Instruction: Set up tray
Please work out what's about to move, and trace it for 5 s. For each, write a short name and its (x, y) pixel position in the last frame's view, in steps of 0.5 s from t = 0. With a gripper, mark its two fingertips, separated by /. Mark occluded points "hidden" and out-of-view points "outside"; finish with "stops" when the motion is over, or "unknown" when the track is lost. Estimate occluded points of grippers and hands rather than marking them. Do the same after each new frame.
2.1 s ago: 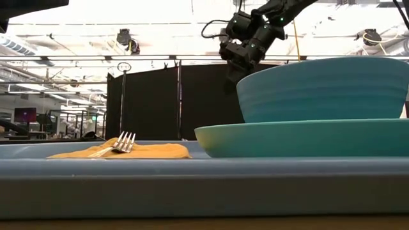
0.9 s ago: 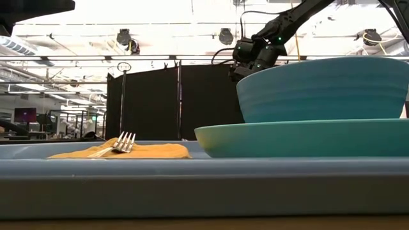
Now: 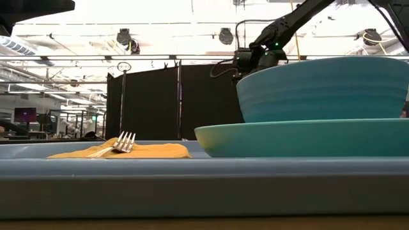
robot's right gripper: (247, 122)/(248, 124) (226, 129)/(227, 131) (217, 144)/(219, 145) (216, 144)/(217, 145) (213, 142)/(214, 144) (213, 144)/(215, 145) (214, 146)/(217, 146) (212, 145)/(215, 146) (211, 145)/(215, 146) (216, 145)/(217, 146) (217, 146)/(219, 147)

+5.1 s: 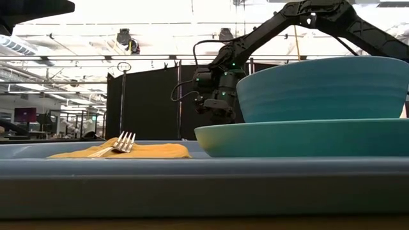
robot's right gripper: (217, 146)/(219, 147) (217, 146)/(220, 147) (216, 147)/(220, 147) (214, 146)/(218, 147) (217, 147)/(219, 147) (221, 151)/(221, 151) (219, 149)/(219, 149) (210, 125)/(210, 125) (206, 130)/(208, 132) (196, 134)/(199, 135) (199, 149)/(202, 149)

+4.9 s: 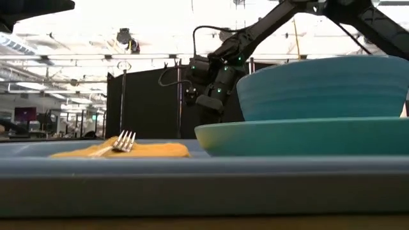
orange-handled spoon: hidden hidden hidden (183, 107) (174, 56) (178, 19) (189, 11) (199, 6) (200, 7) (191, 7) (178, 6)
robot's left gripper: (75, 5)/outside (75, 5)/outside (75, 5)/outside (75, 5)/outside (76, 5)/outside outside outside outside outside outside outside
robot's right gripper: (199, 147)/(202, 148) (199, 149)/(201, 149) (201, 150)/(201, 150) (186, 122)/(186, 122) (161, 56)/(161, 56) outside outside outside outside outside outside/(130, 0)

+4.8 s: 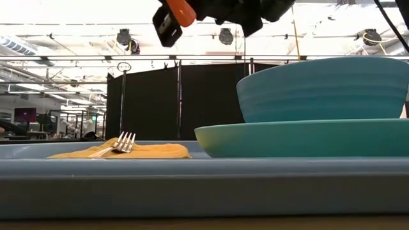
robot's right gripper: outside outside/(130, 6) (148, 38)/(136, 40) (148, 34)/(144, 23) (166, 18)/(159, 0) outside outside outside outside outside outside

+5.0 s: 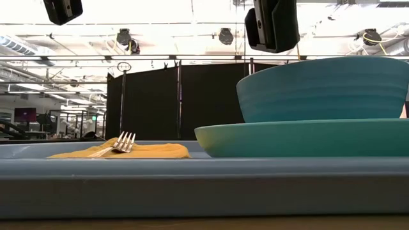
orange-handled spoon: hidden hidden hidden hidden (137, 16) (146, 37) (153, 56) (153, 65) (151, 76) (140, 93) (135, 101)
robot's left gripper: outside outside outside (114, 15)/outside outside outside stops
robot's right gripper: outside outside outside outside outside outside (152, 20)/(152, 20) (149, 27)/(149, 27) (147, 32)/(147, 32) (132, 64)/(132, 64) (129, 78)/(129, 78)

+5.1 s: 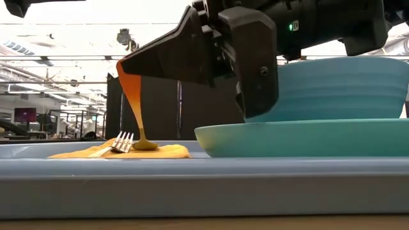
orange-handled spoon: (134, 103) (133, 110) (132, 114) (128, 114) (125, 115) (124, 118) (124, 122) (131, 136) (139, 149) stops
robot's left gripper: outside outside outside outside outside outside outside outside outside (110, 30)/(116, 16) (122, 82)/(128, 82)
robot's right gripper: (130, 80)/(130, 80) (131, 93)/(131, 93) (133, 111)/(133, 110) (127, 91)/(127, 91) (112, 90)/(112, 90) (115, 104)/(115, 104) (112, 103)/(112, 103) (105, 98)/(106, 93) (110, 5)/(113, 8) outside (233, 68)/(231, 70)

